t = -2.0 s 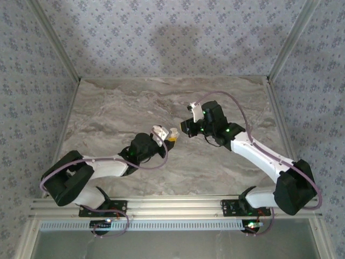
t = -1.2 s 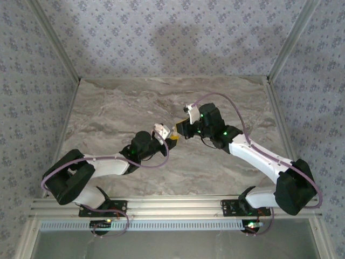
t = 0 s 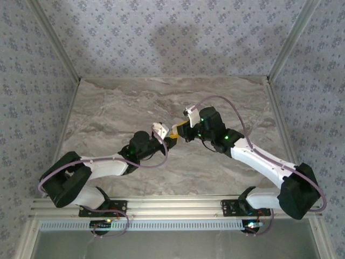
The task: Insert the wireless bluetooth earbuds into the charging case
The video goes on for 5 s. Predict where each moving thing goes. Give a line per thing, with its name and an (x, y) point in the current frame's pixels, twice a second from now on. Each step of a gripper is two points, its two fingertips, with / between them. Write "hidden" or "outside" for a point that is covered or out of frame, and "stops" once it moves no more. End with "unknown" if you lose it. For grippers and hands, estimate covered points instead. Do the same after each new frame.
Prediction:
robot's right gripper: (176, 127)/(178, 126) (176, 128)/(177, 127) (176, 129)/(177, 128) (176, 129)/(178, 128) (176, 130)/(178, 129) (174, 133)/(177, 132) (172, 134)/(178, 131) (174, 132)/(179, 128) stops

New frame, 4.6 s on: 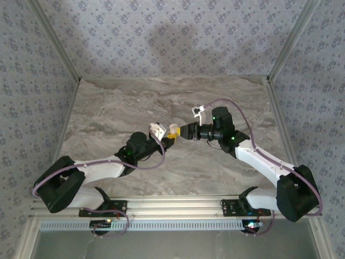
white charging case: (174, 129) (174, 129) (174, 129) (174, 129) (174, 129) (174, 129) (175, 130) (177, 136) (179, 139) (179, 143) (180, 145)
white earbud: (176, 132) hidden hidden hidden hidden hidden (178, 133) (180, 138) (181, 142) (181, 145) (182, 147)
robot's left gripper: (174, 132)/(176, 134) (174, 132)/(176, 134) (173, 132)/(175, 134) (174, 132)/(176, 134) (174, 132)/(176, 134) (174, 132)/(176, 135) (175, 133)/(177, 136) (177, 140)/(178, 142) (177, 141)/(178, 144) (176, 145)/(177, 148) (177, 147)/(178, 151)
robot's right gripper: (177, 130)/(181, 129) (176, 131)/(179, 130) (175, 132)/(178, 131) (175, 133)/(177, 132) (174, 134)/(177, 133) (173, 133)/(175, 132) (178, 132)/(181, 130) (192, 128)/(196, 124) (196, 131)/(204, 120) (189, 153)/(192, 136) (182, 157)/(183, 139)

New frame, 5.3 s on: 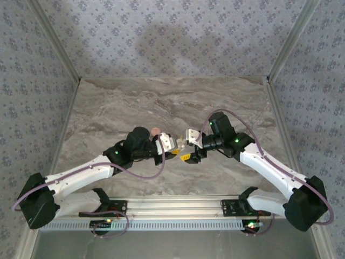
white charging case: (181, 145) (181, 145) (181, 146) (181, 146) (182, 146) (182, 147) (178, 142) (174, 137) (170, 132) stops
robot's left gripper: (178, 147)/(179, 150) (177, 146)/(178, 149) (178, 146)/(179, 149) (178, 147)/(179, 150) (179, 147)/(180, 150) (177, 142)/(180, 151) (134, 124)/(149, 128) (120, 133)/(135, 130) stops
robot's right gripper: (181, 157)/(181, 141) (186, 156)/(186, 143) (187, 152)/(187, 142) (185, 151)/(184, 143) (182, 150)/(182, 145) (184, 149)/(184, 146) (180, 138)/(180, 135) (174, 132)/(175, 131) (172, 132)/(173, 130) stops

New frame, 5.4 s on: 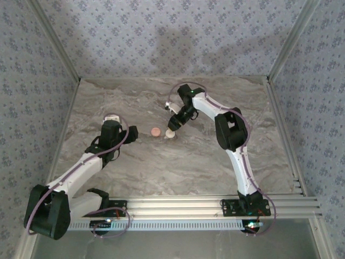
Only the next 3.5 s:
robot's left gripper: (117, 132)/(133, 128) (106, 127)/(125, 124) (96, 126)/(116, 122) (92, 129)/(112, 125) (93, 127)/(112, 123) stops
robot's right gripper: (170, 130)/(175, 126) (182, 122)/(191, 116) (199, 121)/(215, 115) (222, 123)/(240, 120) (227, 125)/(246, 125) stops

